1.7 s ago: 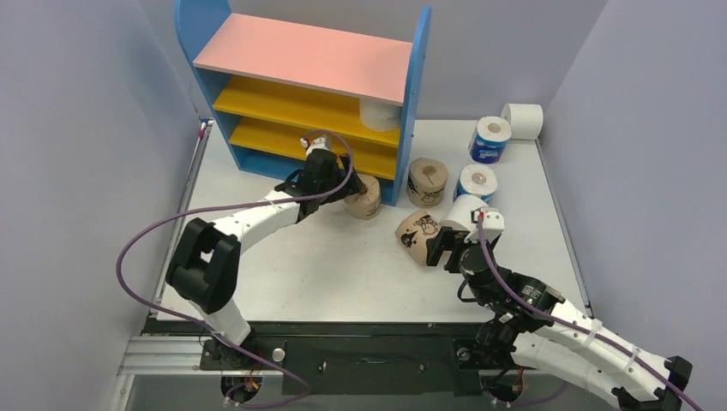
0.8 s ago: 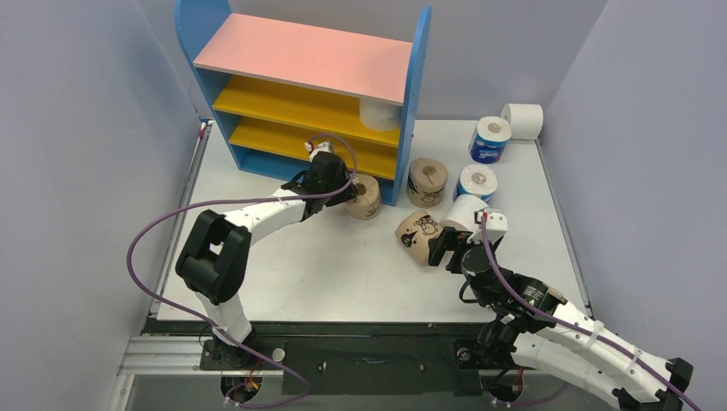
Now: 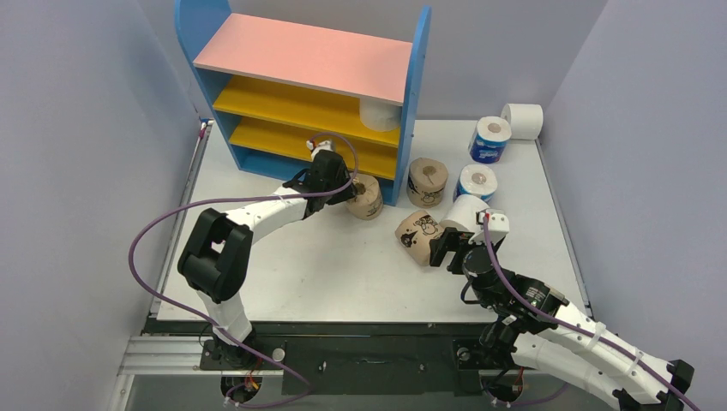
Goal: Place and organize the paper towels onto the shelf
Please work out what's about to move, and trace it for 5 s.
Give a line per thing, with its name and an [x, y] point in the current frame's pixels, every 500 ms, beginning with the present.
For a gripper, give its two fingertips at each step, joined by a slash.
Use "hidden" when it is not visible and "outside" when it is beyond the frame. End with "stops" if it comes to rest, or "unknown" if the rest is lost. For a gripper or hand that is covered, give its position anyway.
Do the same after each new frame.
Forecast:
brown paper-wrapped roll: [365, 196] [363, 196] [364, 195] [365, 194] [364, 194] [363, 193] [363, 193] [364, 193] [366, 191] [370, 188] [374, 185]
robot's left gripper: [349, 192]/[356, 190] [348, 190]/[355, 188] [348, 188]/[356, 186] [346, 186]/[366, 180] [332, 176]/[359, 166] [318, 220]/[345, 217] [334, 221]/[359, 224] [345, 208]/[368, 213] [351, 200]/[373, 204] [355, 194]/[375, 197] [362, 189]/[380, 191]

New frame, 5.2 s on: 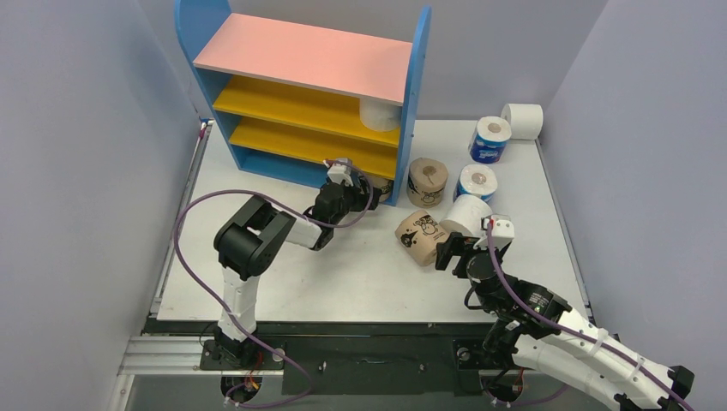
robot's left gripper: [363, 189]/[381, 190] [355, 195]/[365, 194] [364, 183]/[364, 183] [368, 182]/[368, 182] [371, 178]/[371, 178] [372, 180]/[372, 180] [350, 193]/[360, 190] [313, 228]/[342, 221] [310, 253]/[337, 246] [314, 255]/[340, 248] [314, 257]/[339, 250]
robot's right gripper: [438, 244]/[466, 248] [438, 244]/[466, 248] [438, 244]/[466, 248] [437, 245]/[466, 248] [437, 245]/[466, 248] [438, 245]/[467, 248] [433, 243]/[463, 247] [435, 245]/[459, 257] [424, 241]/[440, 253] [422, 238]/[435, 249] [419, 238]/[430, 247]

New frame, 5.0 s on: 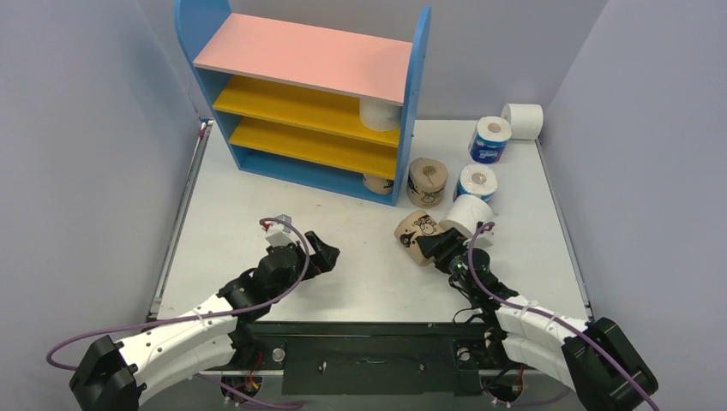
brown paper-wrapped roll with cartoon print: [420, 237] [416, 245] [411, 254] [409, 256] [410, 255] [411, 255] [411, 256] [411, 257] [404, 255] [373, 242] [330, 233]
robot's left gripper: [314, 258]/[339, 250] [313, 259]/[337, 251] [311, 258]/[335, 250] [308, 260]/[333, 252] [351, 238]/[380, 239] [377, 240]/[408, 247] [384, 242]/[412, 250] [390, 245]/[411, 250] [393, 244]/[405, 247] [359, 229]/[369, 230] [310, 224]/[321, 221]
robot's right gripper: [419, 238]/[430, 247] [423, 238]/[429, 243] [407, 243]/[415, 243] [393, 254]/[414, 250] [427, 244]/[451, 250] [437, 244]/[459, 250] [440, 246]/[462, 252] stops

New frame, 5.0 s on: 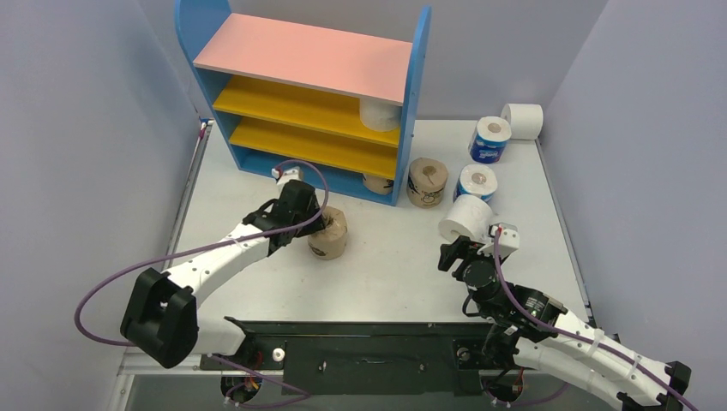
brown paper-wrapped roll with cartoon print: [327, 233] [328, 231] [328, 230] [328, 230] [328, 213] [329, 192] [332, 189] stops
robot's left gripper: [310, 225]/[322, 221] [303, 224]/[325, 216] [306, 226]/[323, 221] [311, 227]/[322, 224] [308, 205]/[317, 200] [313, 190]/[322, 186] [316, 188]/[325, 184] [318, 182]/[327, 178] [321, 179]/[332, 173] [316, 185]/[335, 174] [309, 187]/[334, 172]

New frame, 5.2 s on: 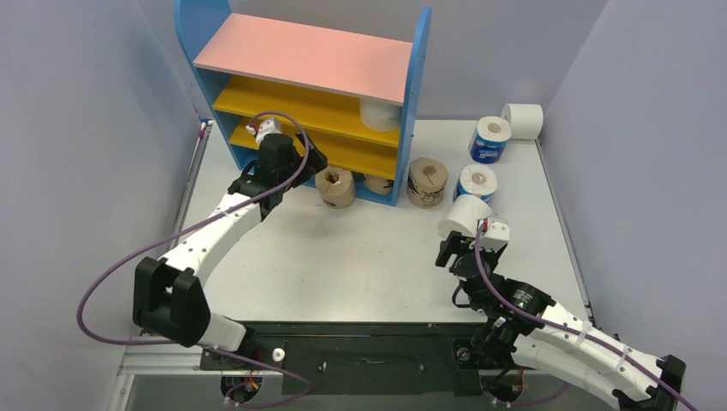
brown paper-wrapped roll with cartoon print: [336, 186] [336, 186] [336, 185] [337, 184] [338, 181] [339, 178] [340, 175] stops
robot's left gripper: [300, 174]/[326, 158] [293, 221]/[315, 211] [315, 216]/[330, 210] [325, 203]/[336, 199] [331, 194]/[338, 191] [336, 187]/[343, 184] [335, 190]/[342, 187] [313, 190]/[318, 185] [309, 183]/[311, 178] [315, 179]/[315, 175] [324, 175]/[325, 173]

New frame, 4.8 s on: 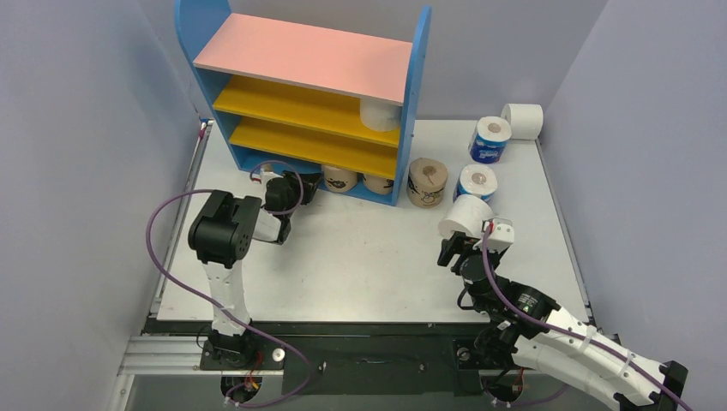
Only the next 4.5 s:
robot's left gripper: [321, 177]/[322, 174] [328, 174]/[329, 171] [329, 173]/[330, 171] [316, 176]/[317, 172] [301, 187]/[309, 177] [298, 228]/[327, 219] [289, 245]/[319, 235] [295, 256]/[321, 245] [301, 259]/[325, 248] [303, 259]/[327, 248]
robot's right gripper: [444, 241]/[468, 246] [444, 241]/[468, 246] [444, 241]/[468, 246] [444, 241]/[468, 246] [446, 237]/[474, 245] [445, 218]/[474, 229] [442, 182]/[464, 196] [429, 167]/[448, 180] stops

